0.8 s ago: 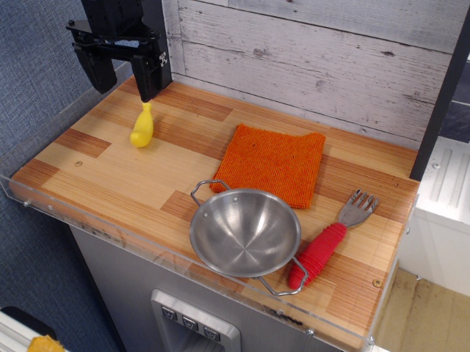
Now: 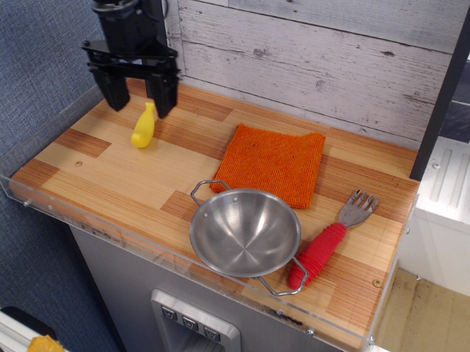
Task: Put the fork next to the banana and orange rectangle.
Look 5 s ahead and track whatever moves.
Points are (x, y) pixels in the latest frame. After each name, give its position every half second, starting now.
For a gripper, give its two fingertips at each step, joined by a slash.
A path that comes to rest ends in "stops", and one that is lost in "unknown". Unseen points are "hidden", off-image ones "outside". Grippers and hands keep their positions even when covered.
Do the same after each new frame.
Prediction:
red-handled fork: (333, 238) (333, 238) (333, 238) (333, 238) (333, 238) (333, 238) (329, 238) (320, 237) (318, 214) (301, 159) (267, 103)
black robot gripper: (119, 109)/(164, 117) (180, 123)/(227, 136) (244, 149)/(295, 167) (302, 190)/(357, 213) (310, 207)/(363, 232) (307, 216)/(356, 242) (305, 224)/(347, 248) (303, 232)/(334, 248) (304, 216)/(329, 228) (288, 162)/(312, 171) (256, 106)/(280, 112)

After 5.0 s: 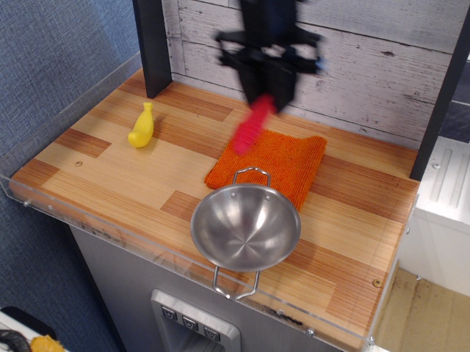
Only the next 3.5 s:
red-handled fork: (267, 103) (194, 83) (170, 97) (181, 130) (187, 140) stops
black robot gripper: (256, 106)/(280, 112) (187, 86)/(208, 93) (162, 101)/(181, 109) (168, 134)/(189, 142) (176, 140)/(198, 149) (168, 147)/(202, 156) (149, 87)/(191, 99) (142, 53)/(186, 67)

